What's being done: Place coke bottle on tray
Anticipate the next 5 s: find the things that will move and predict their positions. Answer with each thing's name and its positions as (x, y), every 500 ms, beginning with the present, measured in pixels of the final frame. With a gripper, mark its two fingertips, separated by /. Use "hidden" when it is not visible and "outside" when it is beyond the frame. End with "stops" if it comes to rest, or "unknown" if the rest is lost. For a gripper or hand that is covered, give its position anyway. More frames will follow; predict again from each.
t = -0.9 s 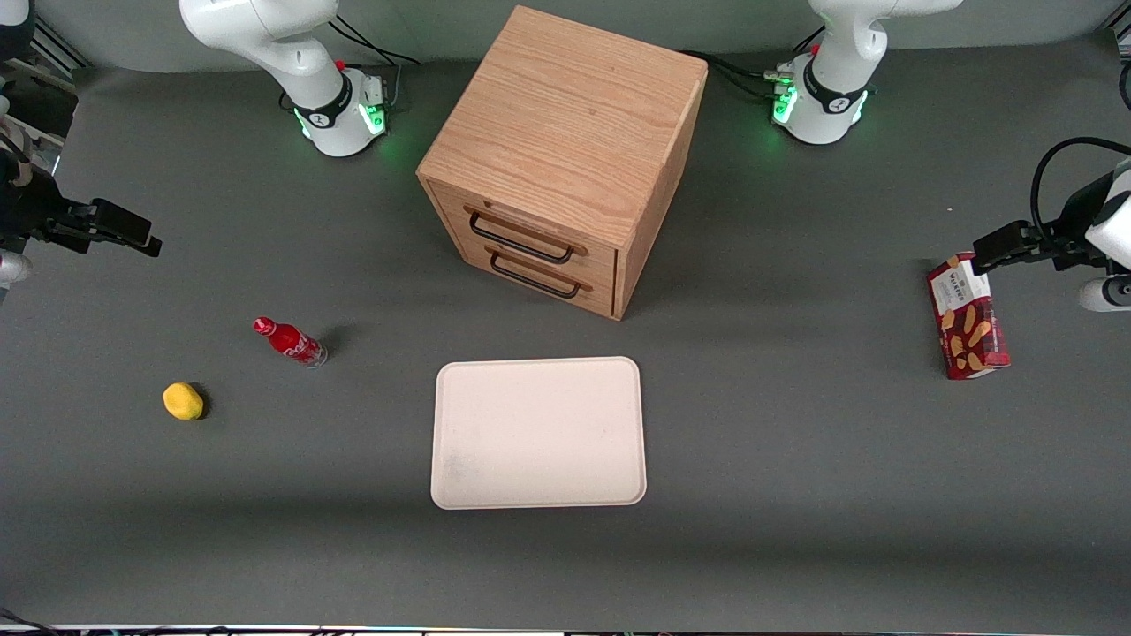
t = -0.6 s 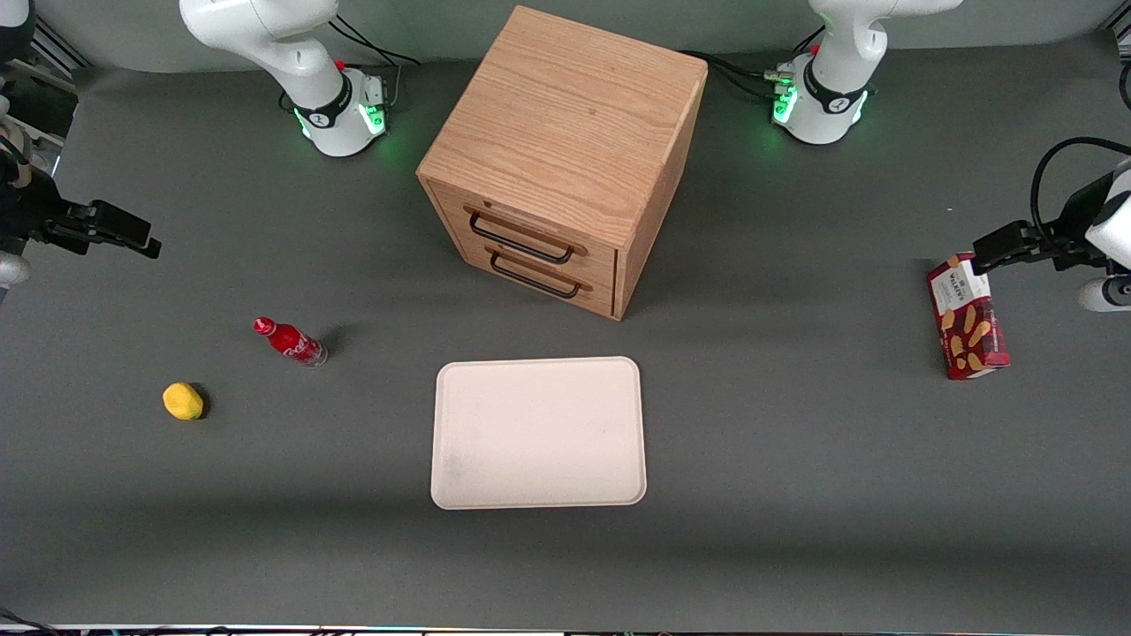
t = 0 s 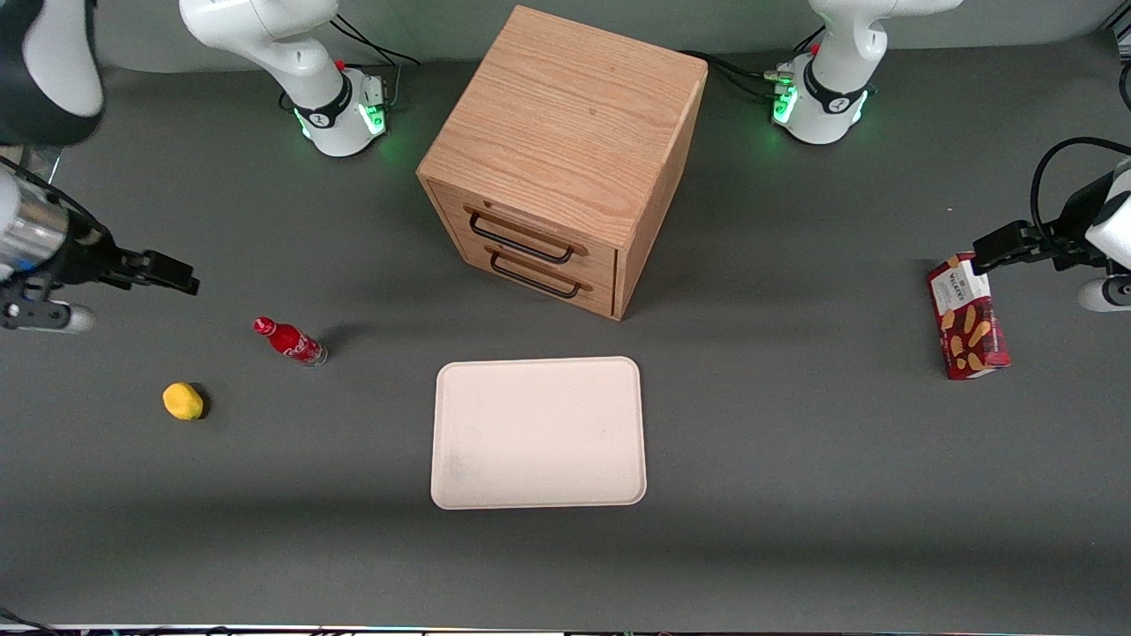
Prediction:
red coke bottle: (293, 343) (293, 343) (293, 343) (293, 343) (287, 348) (271, 362) (256, 377) (334, 428) (388, 455) (423, 463) (446, 468)
gripper: (135, 284)/(195, 289) (218, 328)/(268, 332) (243, 332)/(290, 336) (262, 335)/(284, 336) (269, 336)/(286, 337) (229, 343)/(248, 343) (214, 373)/(236, 372) (294, 433)/(315, 429) (374, 457)/(393, 451) (414, 467)/(432, 462) (411, 475)/(444, 467)

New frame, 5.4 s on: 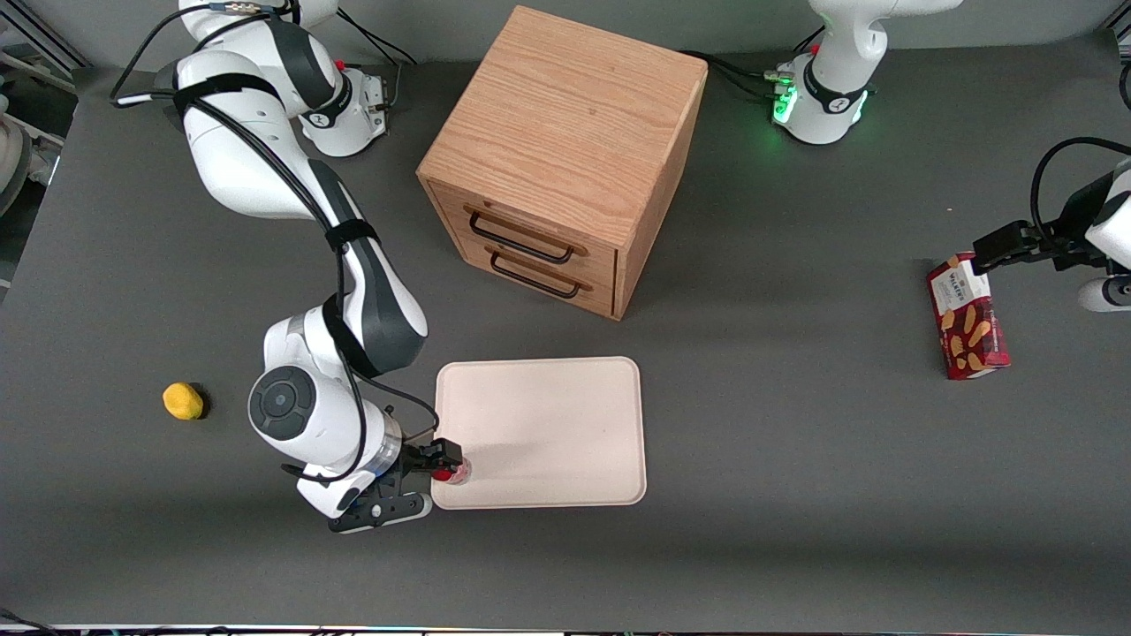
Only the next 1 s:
gripper: (398, 480)/(451, 468) (307, 435)/(366, 427) (211, 303)/(266, 305)

